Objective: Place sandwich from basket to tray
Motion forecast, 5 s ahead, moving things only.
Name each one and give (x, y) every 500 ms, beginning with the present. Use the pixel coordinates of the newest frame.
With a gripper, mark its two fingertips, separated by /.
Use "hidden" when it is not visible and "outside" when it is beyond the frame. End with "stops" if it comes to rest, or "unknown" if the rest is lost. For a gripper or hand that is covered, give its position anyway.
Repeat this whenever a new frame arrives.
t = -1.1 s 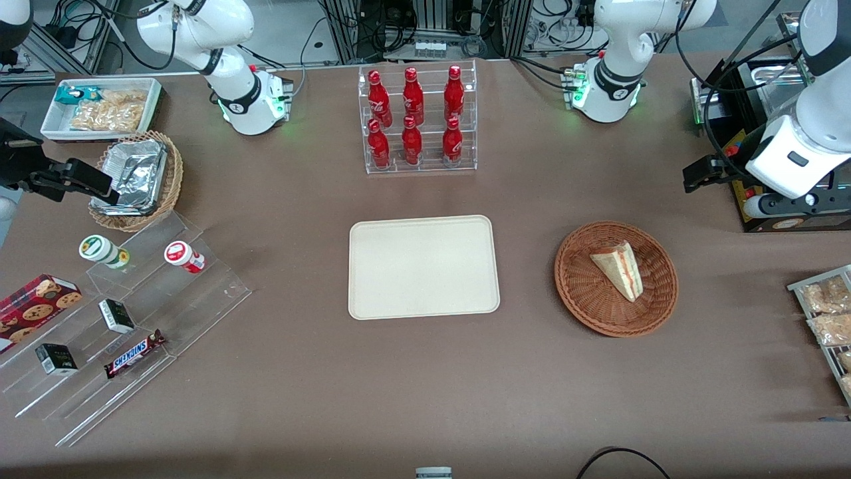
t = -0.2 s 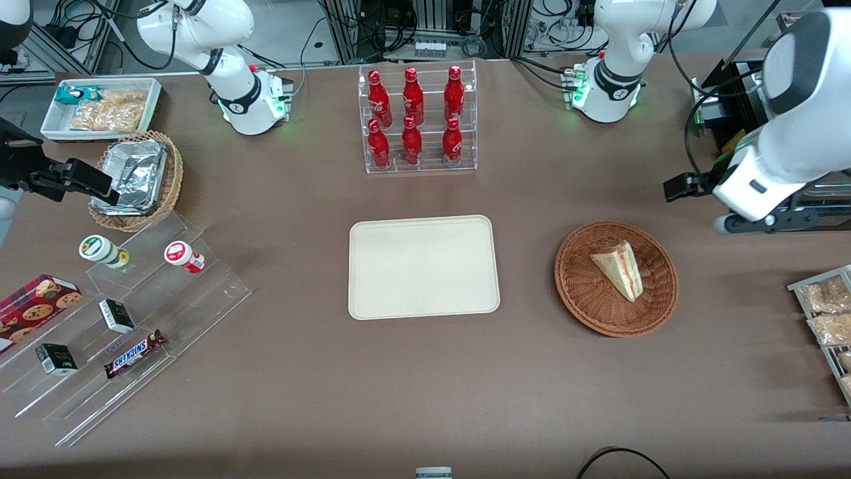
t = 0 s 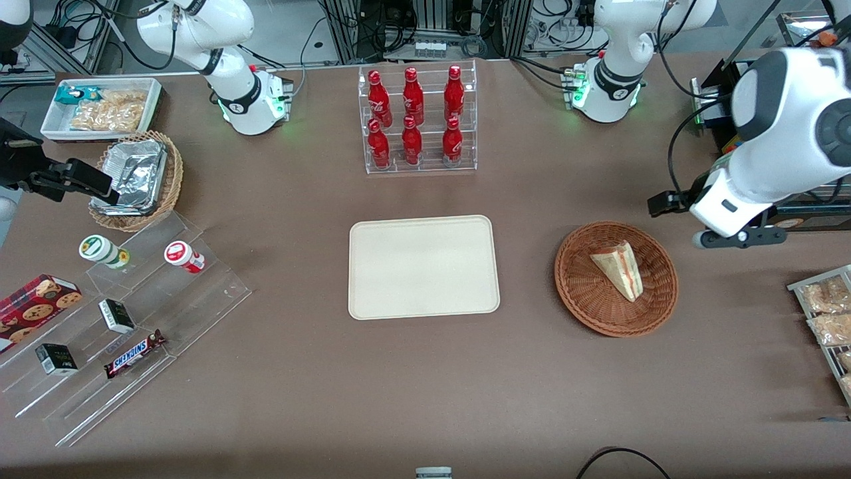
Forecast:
wedge sandwich: (618, 270) (618, 270) (618, 270) (618, 270) (618, 270) (618, 270) (618, 268) (618, 263) (574, 259) (512, 259) (457, 261)
gripper: (655, 212)/(701, 209) (635, 232)/(676, 229) (621, 240)/(659, 233) (616, 256)/(646, 236) (613, 263)/(637, 238) (609, 268)/(632, 243) (614, 264)/(623, 253) (625, 252)/(630, 247) (575, 241)/(581, 238) (513, 238)/(519, 236) (457, 242)/(463, 241)

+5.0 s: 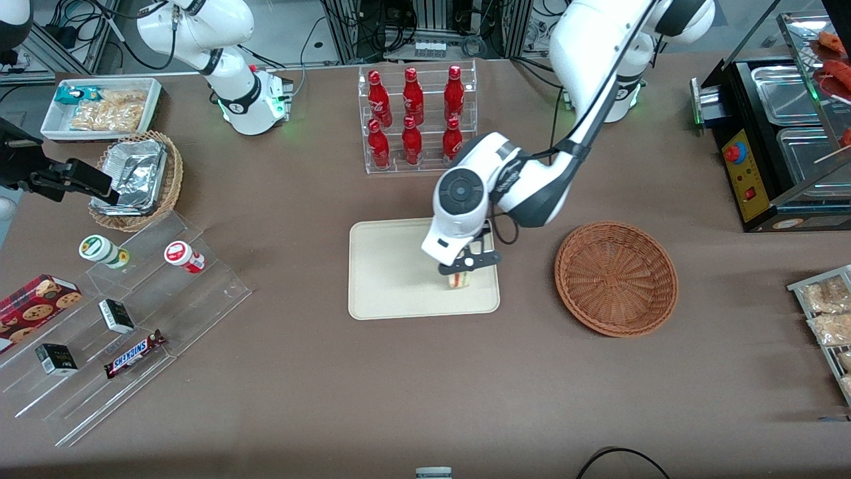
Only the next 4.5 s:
wedge sandwich: (457, 261) (431, 262) (424, 265) stops
gripper: (457, 242)/(463, 241) (426, 246)/(432, 244) (419, 250)/(425, 248) (407, 253)/(431, 245) (413, 251)/(450, 238) (459, 256)/(500, 243) (508, 251)/(550, 240) (568, 235)/(614, 226) (636, 193)/(687, 190) (689, 168)/(743, 163)

